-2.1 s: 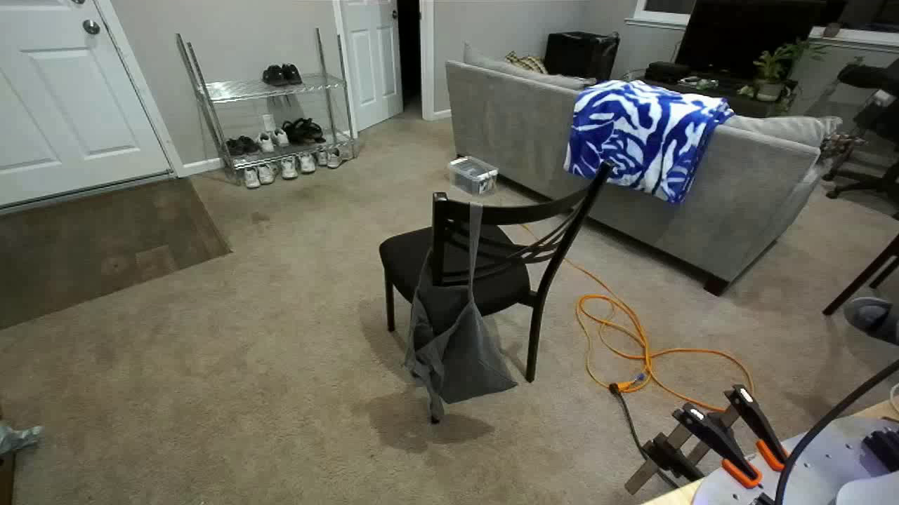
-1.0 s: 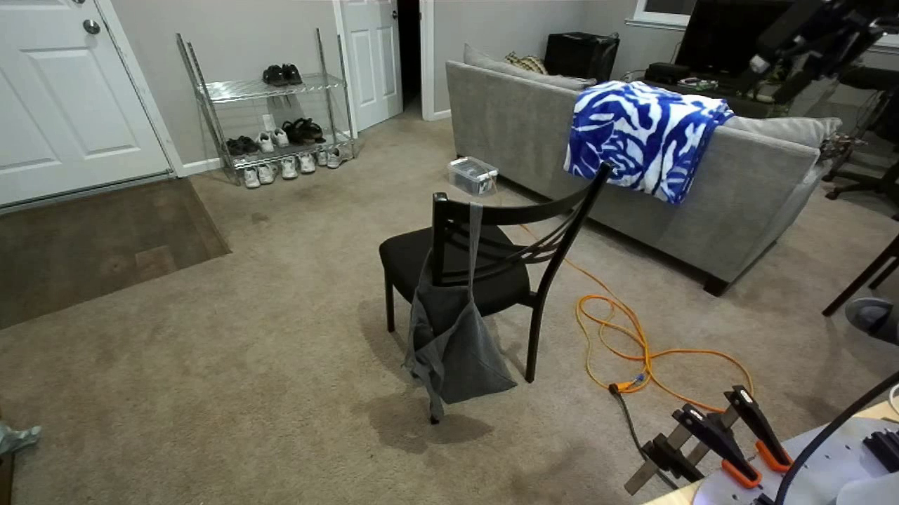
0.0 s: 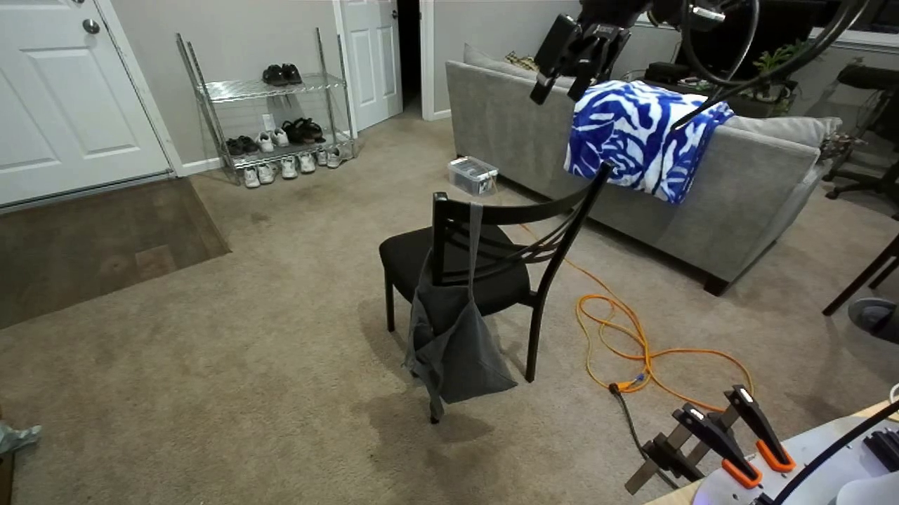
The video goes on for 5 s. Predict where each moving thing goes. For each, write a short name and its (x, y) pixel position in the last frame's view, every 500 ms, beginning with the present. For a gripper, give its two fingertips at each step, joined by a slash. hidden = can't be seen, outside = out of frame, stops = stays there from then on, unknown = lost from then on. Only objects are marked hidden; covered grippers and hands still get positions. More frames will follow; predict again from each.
gripper: (573, 98)/(538, 101) (566, 99)/(532, 101) (552, 76)/(517, 76) (425, 108)/(386, 112) (381, 175)/(344, 198) (369, 209)/(341, 244) (362, 231)/(354, 268) (359, 234)/(361, 269) (369, 239)/(373, 273) (381, 310)/(388, 347) (397, 323)/(419, 349)

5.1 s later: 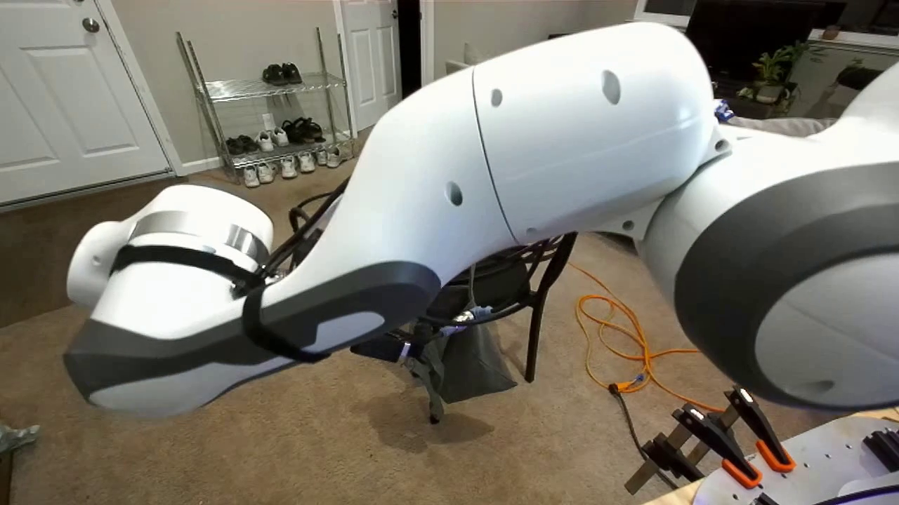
gripper: (394, 325)/(420, 347) (385, 319)/(418, 326) (382, 296)/(415, 293) (385, 291)/(417, 288) (372, 283)/(401, 277) (340, 291)/(368, 279) (373, 288)/(398, 278) (424, 287)/(450, 281) (461, 282)/(489, 278) (430, 282)/(459, 275) (418, 271)/(447, 262)

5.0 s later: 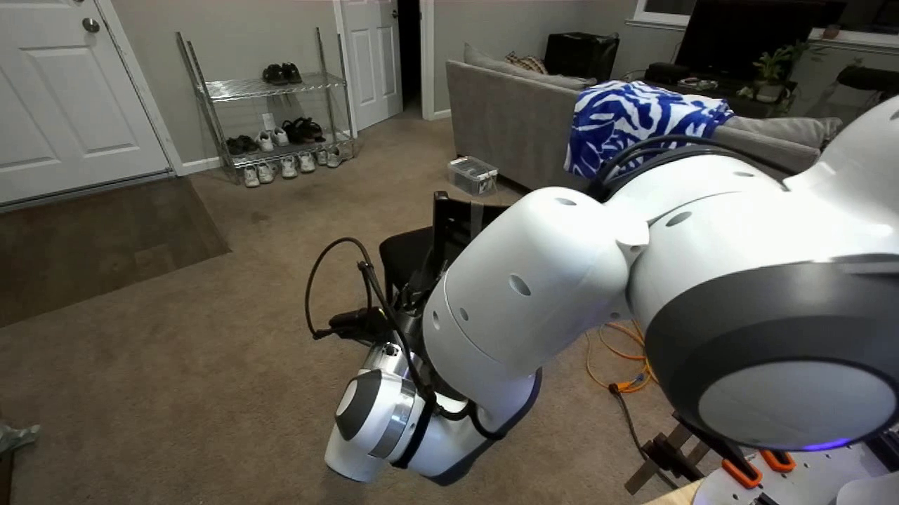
gripper: (418, 271)/(447, 262) (456, 262)/(483, 255) (467, 255)/(493, 248) (470, 248)/(497, 242) (493, 243)/(521, 238) (470, 250)/(500, 243) (466, 246)/(496, 239) (481, 239)/(510, 232) (476, 233)/(506, 227) (479, 222)/(509, 216) (485, 224)/(515, 218)

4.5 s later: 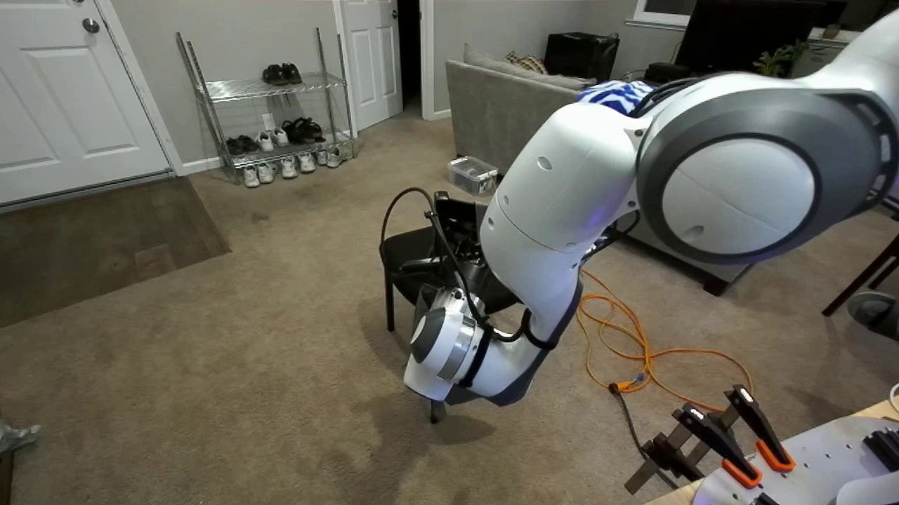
gray fabric tote bag: (466, 338) (473, 338) (479, 339) (489, 340) (498, 339) (500, 334) (496, 331) (476, 330) (471, 320) (442, 331) (443, 356)
gripper: (479, 222)/(509, 216) (484, 223)/(514, 217) (502, 232)/(530, 226) (516, 225)/(544, 220) (522, 208)/(549, 204) (522, 196)/(550, 192) (510, 163)/(539, 157) (488, 132)/(518, 123) (462, 122)/(491, 109) (429, 133)/(460, 119) (433, 158)/(465, 143)

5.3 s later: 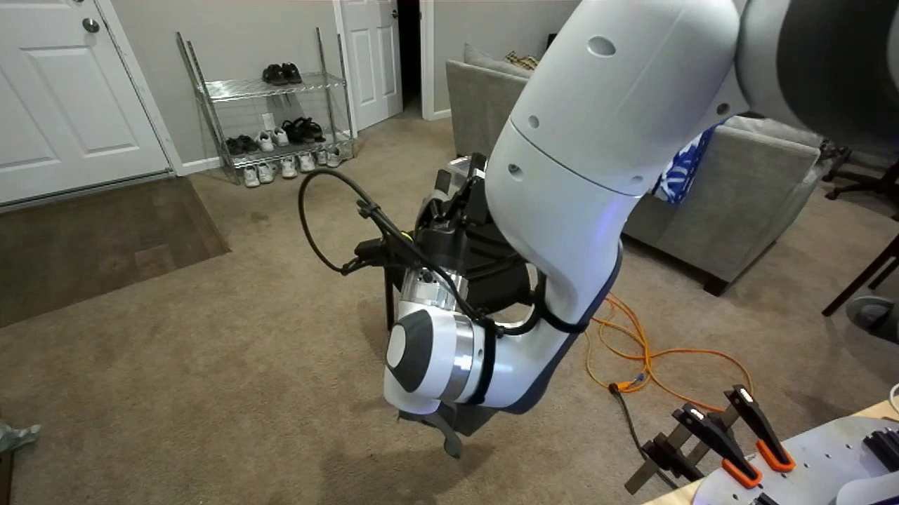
gray fabric tote bag: (455, 372) (475, 379) (506, 390) (522, 369) (516, 354) (527, 369) (479, 384) (473, 395) (511, 384) (521, 373) (574, 380)
gripper: (444, 169)/(477, 155) (492, 196)/(529, 185) (531, 210)/(568, 199) (552, 215)/(586, 203) (557, 214)/(591, 203) (549, 218)/(581, 206) (500, 253)/(533, 239) (505, 267)/(542, 251) (523, 249)/(563, 231) (559, 245)/(604, 228) (605, 253)/(653, 239)

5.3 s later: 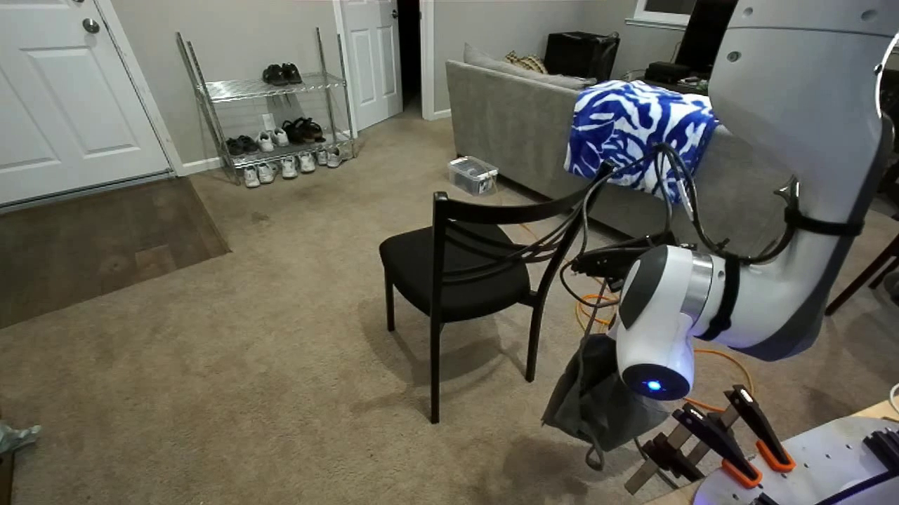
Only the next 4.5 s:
gray fabric tote bag: (603, 384) (598, 384) (593, 383) (618, 361) (598, 364) (597, 362) (623, 347) (640, 333) (673, 328) (665, 305)
gripper: (624, 254)/(673, 242) (636, 251)/(685, 239) (646, 239)/(695, 224) (648, 222)/(695, 200) (644, 219)/(690, 194) (647, 219)/(693, 195) (682, 205)/(730, 181) (708, 197)/(756, 172) (732, 181)/(781, 158) (741, 166)/(789, 142)

